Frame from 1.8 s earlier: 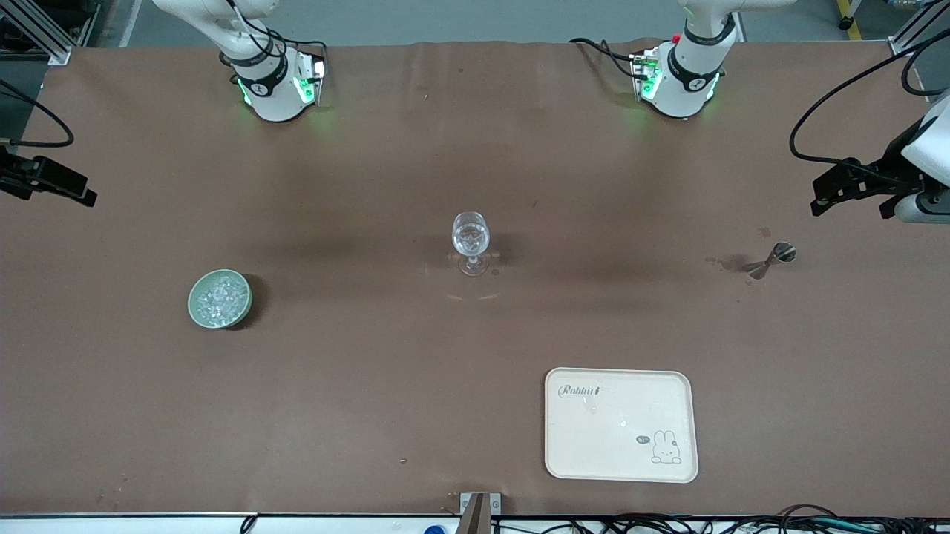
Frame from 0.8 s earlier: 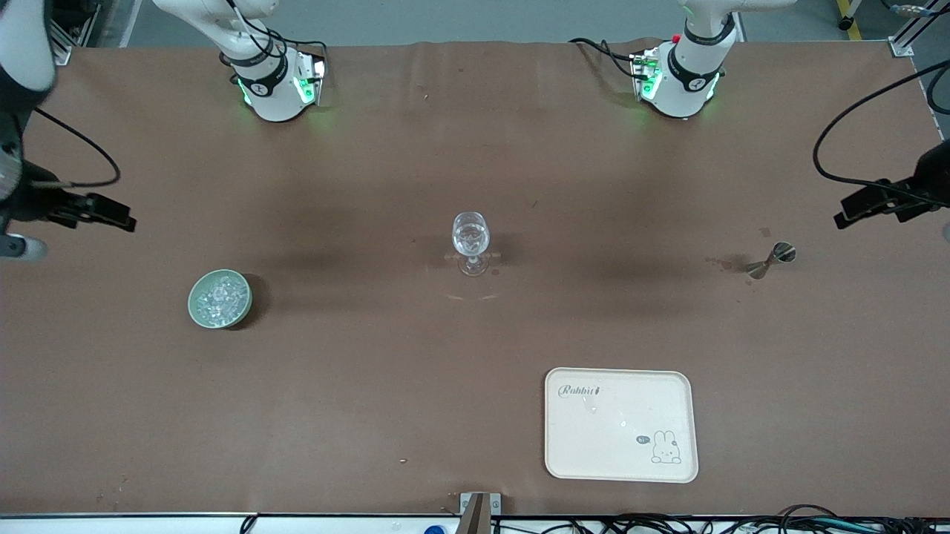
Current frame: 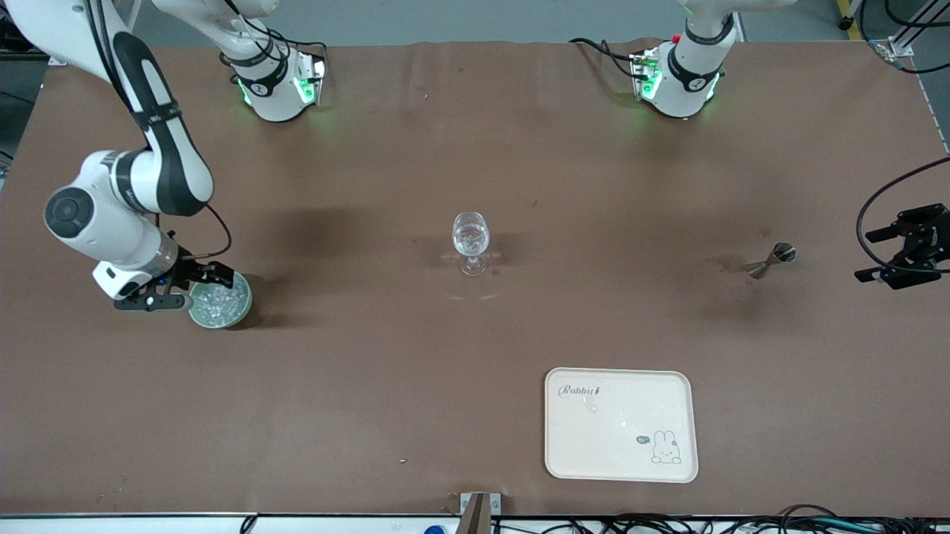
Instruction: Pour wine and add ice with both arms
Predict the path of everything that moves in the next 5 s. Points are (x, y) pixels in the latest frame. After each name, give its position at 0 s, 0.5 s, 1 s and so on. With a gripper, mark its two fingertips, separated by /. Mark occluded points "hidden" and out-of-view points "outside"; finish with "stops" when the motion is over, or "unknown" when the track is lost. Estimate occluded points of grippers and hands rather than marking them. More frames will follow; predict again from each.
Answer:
metal jigger: (773, 260) (773, 260) (773, 260) (773, 260) (773, 260) (773, 260) (773, 260) (774, 258) (773, 253) (718, 234) (611, 229)
clear ice cube: (224, 294) (224, 294) (224, 294) (224, 294) (224, 294) (224, 294) (199, 286) (146, 261) (69, 213) stops
robot's left gripper: (858, 276)/(868, 240) (824, 292)/(823, 253) (815, 286)/(809, 250) (796, 278)/(789, 246) (779, 280)/(770, 248) (772, 281)/(762, 250) (771, 271)/(767, 261) (769, 266)/(765, 258) (771, 262)/(768, 253) (720, 239)/(721, 229) (602, 241)/(604, 230)
robot's right gripper: (186, 285)/(227, 284) (187, 294)/(226, 291) (198, 295)/(223, 293) (203, 296)/(225, 294) (207, 296)/(225, 294) (211, 296)/(221, 296) (209, 290)/(218, 290) (141, 260)/(153, 260) (58, 205)/(72, 206) stops

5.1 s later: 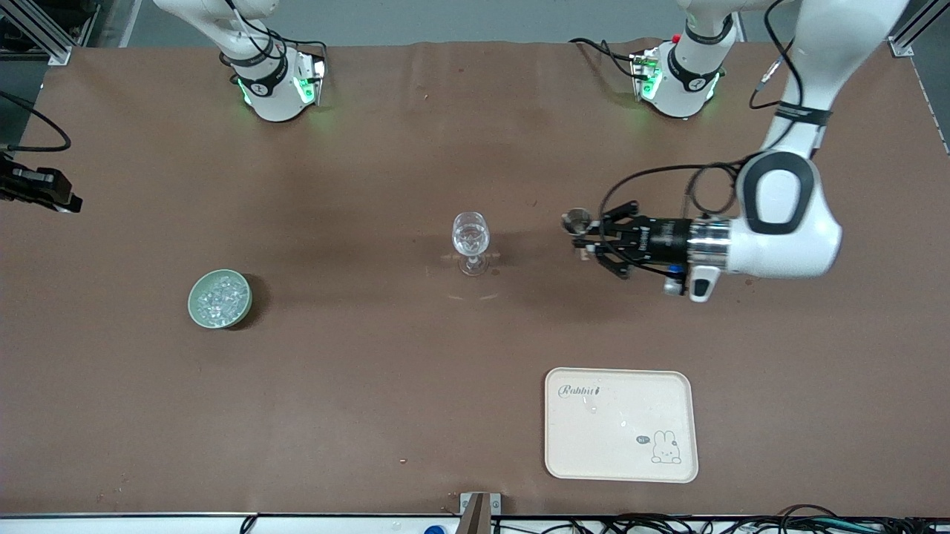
metal jigger: (579, 230) (518, 228) (492, 227) (487, 228) (484, 227) (481, 224) (483, 224) (510, 232) (577, 276) (651, 348) (689, 391)
clear ice cube: (73, 211) (74, 210) (74, 209) (74, 209) (77, 209) (79, 208) (80, 208) (116, 206) (229, 199) (377, 191) (474, 200)
robot's left gripper: (573, 242)/(575, 231) (512, 246)/(513, 235) (500, 245)/(502, 236) (501, 246)/(504, 237) (498, 247)/(501, 238) (491, 240)/(495, 232) (497, 245)/(500, 237) (510, 240)/(513, 232) (597, 291)/(597, 281) (676, 372)/(671, 362) (691, 404)/(685, 394)
robot's right gripper: (65, 206)/(79, 206) (65, 205)/(80, 206) (66, 204)/(80, 205) (66, 204)/(81, 204) (68, 204)/(82, 204) (69, 203)/(83, 203) (69, 203)/(83, 203) (92, 201)/(106, 202) (233, 191)/(247, 192) (383, 184)/(395, 187) (457, 197)/(468, 200)

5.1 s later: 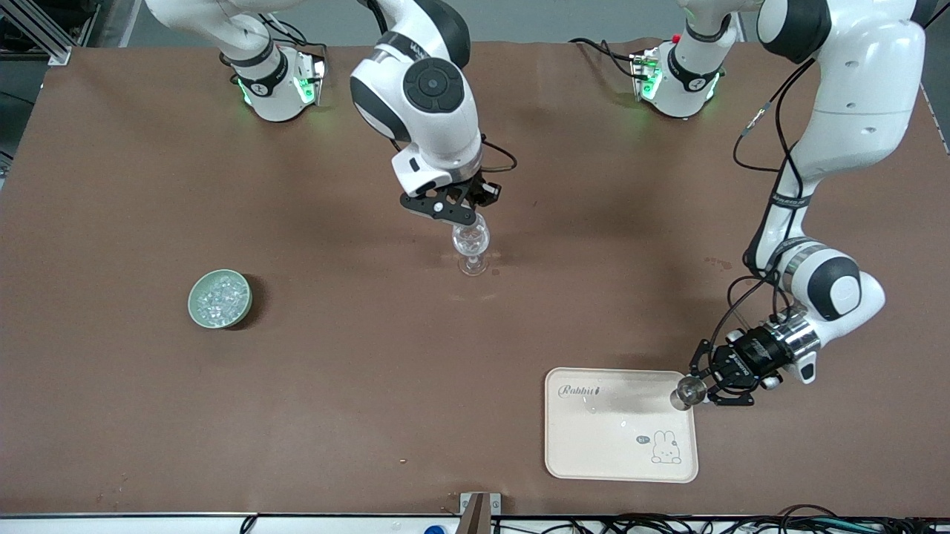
clear ice cube: (481, 208) (486, 215) (487, 218) (488, 221) (488, 223) (472, 239) stops
robot's left gripper: (686, 405)/(679, 395) (669, 412)/(663, 404) (682, 420)/(665, 397) (705, 408)/(677, 371) (726, 375)/(716, 338) (772, 380)/(781, 347) (840, 374)/(870, 354) (844, 298)/(897, 293) (806, 202)/(867, 205) (806, 214)/(867, 216) (805, 217)/(865, 218)
robot's right gripper: (462, 203)/(473, 206) (470, 209)/(481, 212) (471, 215)/(481, 218) (466, 214)/(487, 220) (463, 213)/(490, 220) (455, 209)/(497, 221) (418, 212)/(464, 226) (219, 210)/(275, 229) (48, 203)/(110, 215) (17, 201)/(77, 210) (28, 202)/(87, 209)

